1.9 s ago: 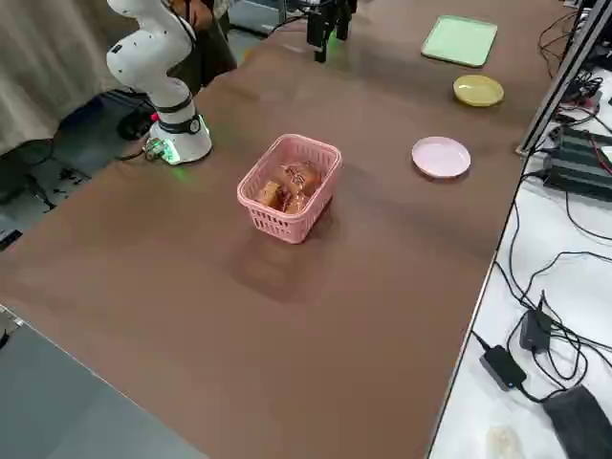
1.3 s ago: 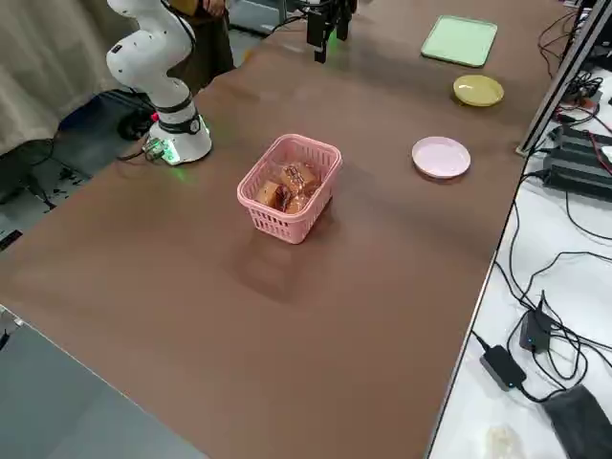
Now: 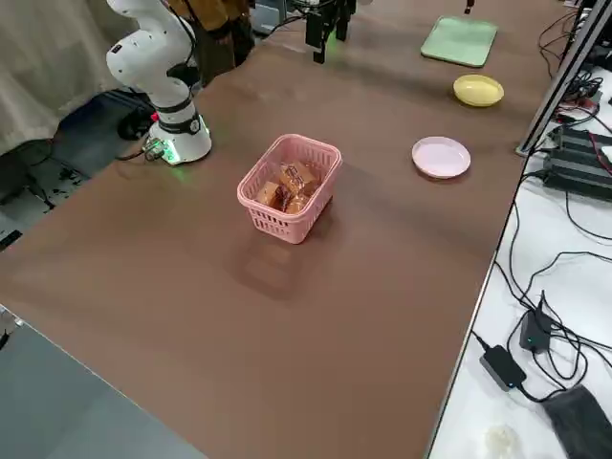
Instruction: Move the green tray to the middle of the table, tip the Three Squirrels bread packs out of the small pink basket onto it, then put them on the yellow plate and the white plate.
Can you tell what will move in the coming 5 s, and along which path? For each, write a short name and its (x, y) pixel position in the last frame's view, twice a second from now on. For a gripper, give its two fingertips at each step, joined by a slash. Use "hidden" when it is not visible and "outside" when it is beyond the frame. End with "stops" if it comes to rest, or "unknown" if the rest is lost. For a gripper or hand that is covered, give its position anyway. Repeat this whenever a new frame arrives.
green tray: (459, 40) (459, 40) (460, 40) (461, 41) (463, 41) (457, 41) (433, 40) (414, 54) (397, 73) (380, 92) (379, 95)
robot's left gripper: (467, 13)/(469, 3) (462, 19)/(464, 10) (460, 20)/(462, 11) (458, 22)/(459, 18) (459, 21)/(459, 20) (450, 20)/(450, 19) (435, 17)/(435, 16) (426, 24)/(427, 24) (407, 44)/(408, 43) (392, 56)/(393, 55) (391, 58)/(394, 55)
robot's right gripper: (320, 61)/(340, 41) (319, 61)/(339, 41) (319, 61)/(339, 41) (319, 61)/(339, 41) (318, 61)/(338, 41) (318, 61)/(338, 41) (318, 61)/(338, 41) (317, 62)/(336, 42) (316, 63)/(336, 42) (315, 64)/(335, 43) (311, 79)/(329, 59)

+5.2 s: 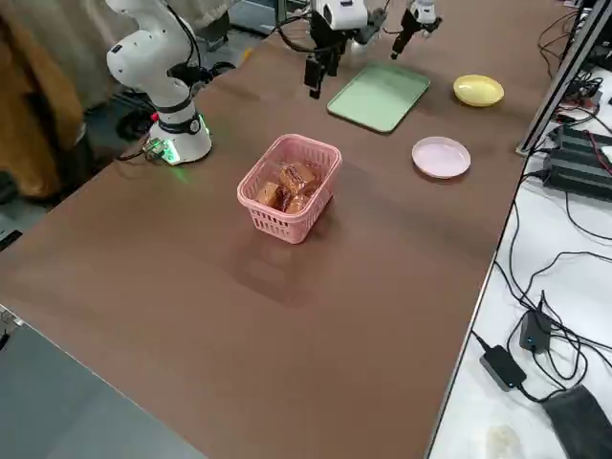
pink basket: (290, 187) (290, 187) (290, 187) (290, 187) (290, 188) (294, 182) (314, 146) (333, 110) (356, 79) (380, 51) (396, 35)
wrapped bread pack: (273, 195) (273, 195) (273, 195) (273, 195) (272, 196) (275, 191) (295, 159) (314, 128) (338, 101) (364, 77) (380, 62)
wrapped bread pack: (299, 178) (299, 178) (299, 178) (299, 178) (299, 178) (303, 172) (323, 137) (343, 103) (365, 75) (388, 51) (403, 37)
wrapped bread pack: (297, 204) (297, 204) (297, 204) (297, 204) (297, 205) (301, 199) (322, 168) (343, 136) (364, 108) (386, 82) (399, 66)
robot's left gripper: (394, 57)/(399, 51) (450, 12)/(453, 1) outside outside outside outside outside outside outside outside outside
robot's right gripper: (315, 95)/(331, 75) (315, 128)/(328, 109) (313, 145)/(325, 126) (310, 158)/(320, 141) (309, 159)/(315, 148) (310, 155)/(311, 154) (313, 138)/(314, 137) (341, 83)/(342, 81) (380, 22)/(381, 20) outside outside

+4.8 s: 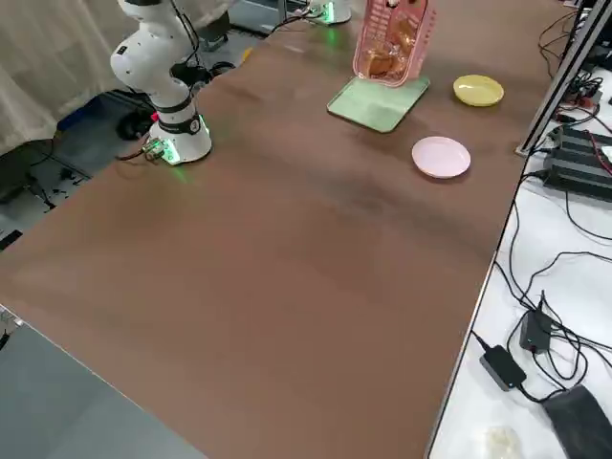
wrapped bread pack: (380, 62) (382, 62) (384, 62) (385, 63) (385, 69) (384, 73) (384, 77) (384, 81) (384, 86) (384, 90) (384, 92)
wrapped bread pack: (403, 36) (403, 39) (403, 41) (402, 44) (400, 52) (398, 55) (394, 57) (392, 60) (390, 64) (389, 68) (387, 70)
robot's right gripper: outside (405, 3)/(405, 1) (405, 7)/(406, 5) outside outside (399, 12)/(400, 10) (399, 1)/outside (398, 3)/(398, 1) (397, 5)/(397, 4) (388, 13)/(387, 11) (388, 11)/(388, 10)

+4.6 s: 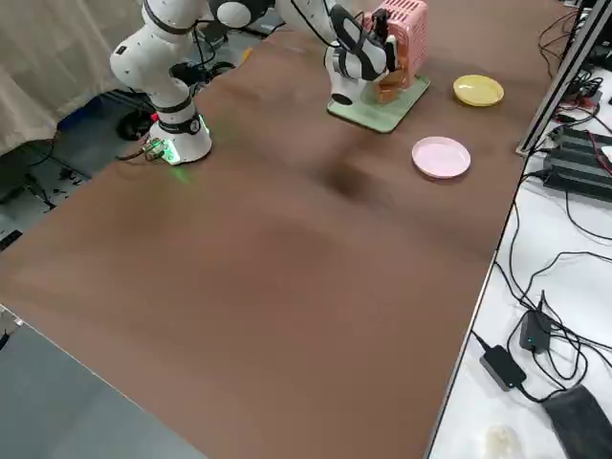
pink basket: (395, 45) (396, 44) (397, 43) (396, 45) (391, 49) (389, 51) (388, 51) (391, 47) (398, 40) (404, 33) (410, 30)
robot's right gripper: (388, 13)/(388, 12) (388, 10)/(388, 9) (388, 10)/(388, 8) (389, 20)/(389, 19) (382, 25)/(382, 23) (376, 33)/(376, 32) (375, 32)/(375, 31) (380, 23)/(380, 22) (385, 21)/(385, 20) (389, 16)/(389, 15) (394, 11)/(393, 10)

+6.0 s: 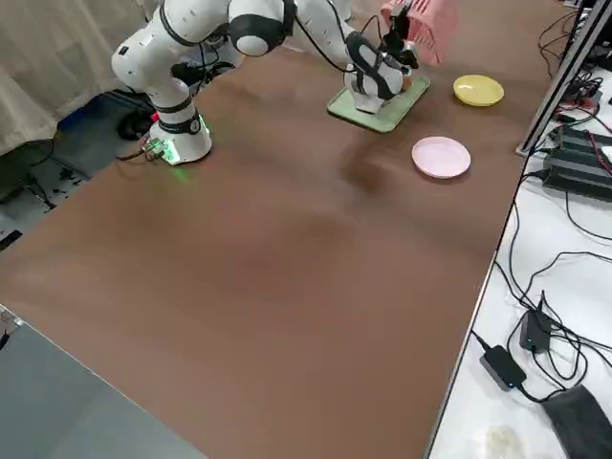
pink basket: (420, 22) (423, 16) (426, 11) (417, 25) (388, 69) (359, 113) (340, 133) (322, 154) (307, 171) (305, 175) (303, 179)
robot's left gripper: outside outside outside outside outside outside (417, 30)/(428, 21) (410, 51)/(417, 40) (406, 65)/(412, 54) (406, 81)/(411, 69) (414, 81)/(419, 69)
robot's right gripper: (408, 1)/outside outside outside outside outside (370, 70)/(371, 68) (346, 115)/(347, 114) (328, 128)/(329, 127) (325, 135)/(326, 134) (323, 138)/(327, 133) (322, 140)/(330, 130)

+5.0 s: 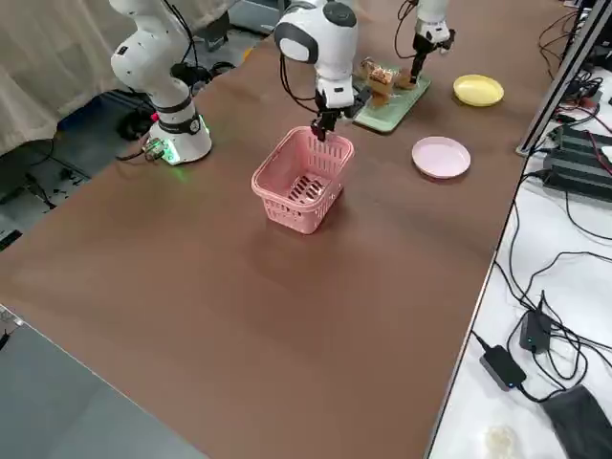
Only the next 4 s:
robot's left gripper: (414, 81)/(419, 69) (426, 77)/(430, 64) (385, 74)/(394, 60) (366, 75)/(379, 62) (362, 75)/(376, 62) (373, 72)/(387, 58) (387, 59)/(400, 44) (402, 58)/(409, 44) (387, 82)/(390, 67)
robot's right gripper: (322, 140)/(330, 130) (336, 111)/(354, 92) (330, 47)/(352, 27) (321, 45)/(343, 27) stops

